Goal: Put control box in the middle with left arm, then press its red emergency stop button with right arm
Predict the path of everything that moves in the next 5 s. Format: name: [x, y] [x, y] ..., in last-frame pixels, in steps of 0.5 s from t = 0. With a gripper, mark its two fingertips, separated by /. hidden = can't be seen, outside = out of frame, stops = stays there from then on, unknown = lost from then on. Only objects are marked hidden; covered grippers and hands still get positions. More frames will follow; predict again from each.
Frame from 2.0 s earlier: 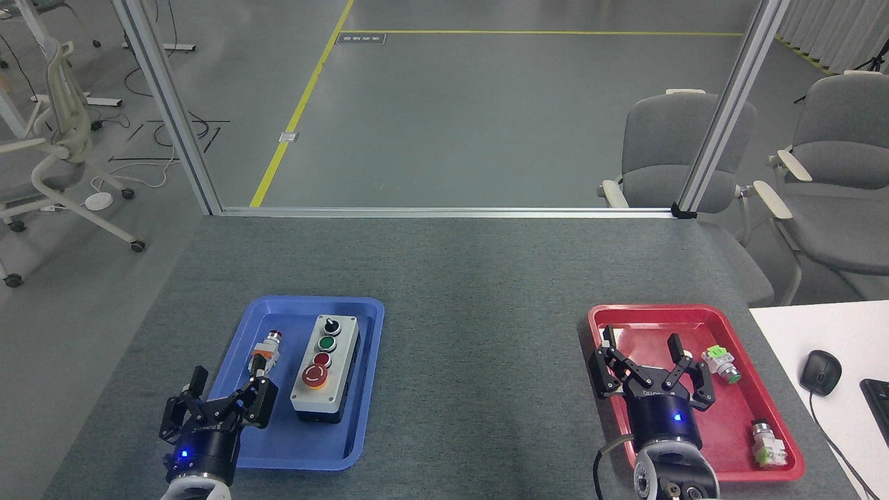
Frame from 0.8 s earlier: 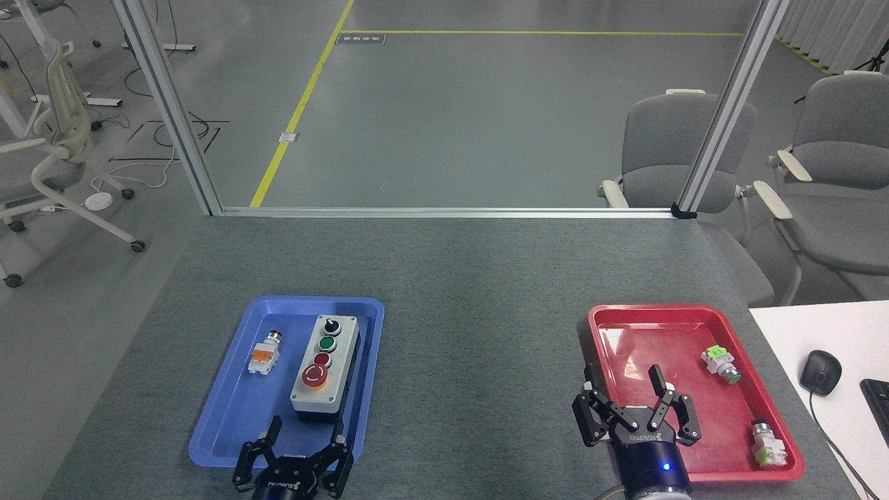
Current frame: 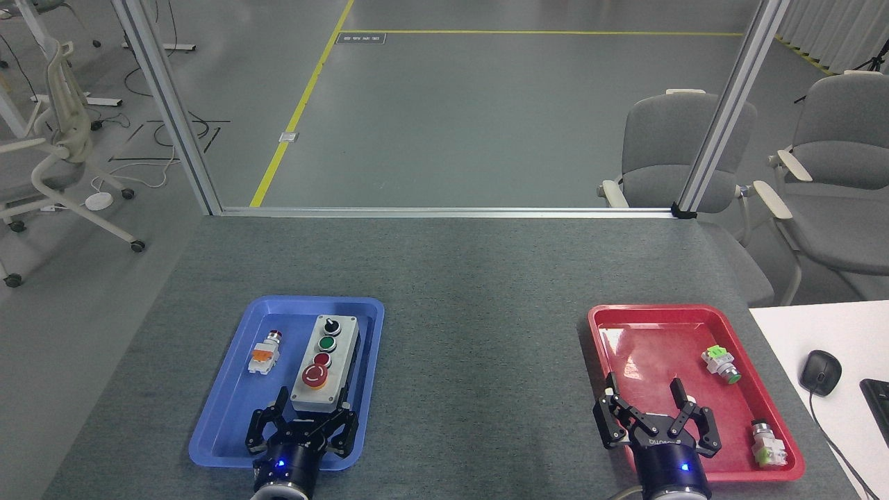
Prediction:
grey control box with buttons: [325, 368] [325, 368] [325, 368] [324, 367] [327, 353] [367, 337] [449, 354] [494, 382] [520, 394] [522, 396] [524, 389]
robot's left gripper: [284, 390]/[338, 389] [288, 386]/[341, 386] [291, 381]/[343, 380] [303, 372]/[328, 372] [317, 355]/[317, 355] [355, 338]/[355, 338] [441, 360]/[441, 360] [481, 383]/[481, 383] [512, 399]/[512, 399] [502, 392]/[519, 402] [498, 385]/[529, 403]
robot's right gripper: [670, 381]/[611, 376] [659, 377]/[601, 376] [652, 367]/[595, 364] [651, 381]/[592, 381] stops

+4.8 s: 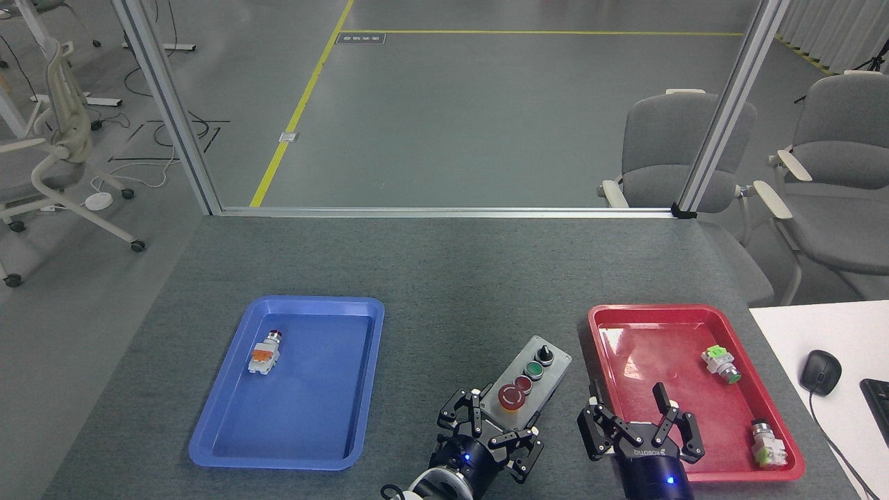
grey control box with buttons: [525, 389] [521, 388] [514, 390] [509, 389] [494, 383] stops
robot's left gripper: [499, 384]/[528, 402] [495, 383]/[528, 403] [482, 379]/[526, 405] [476, 380]/[524, 408] [422, 379]/[468, 405] [323, 351]/[371, 370] [168, 322]/[225, 319] [159, 331]/[214, 325] [170, 330]/[224, 323] [179, 336]/[233, 319] [184, 330]/[238, 313]
robot's right gripper: [653, 384]/[595, 383] [651, 385]/[592, 382] [647, 387]/[589, 385] [644, 386]/[587, 383] [630, 386]/[572, 383] [616, 384]/[559, 383] [528, 361]/[513, 362] [468, 359]/[468, 359] [458, 365]/[458, 365] [463, 375]/[463, 375] [534, 348]/[479, 350]

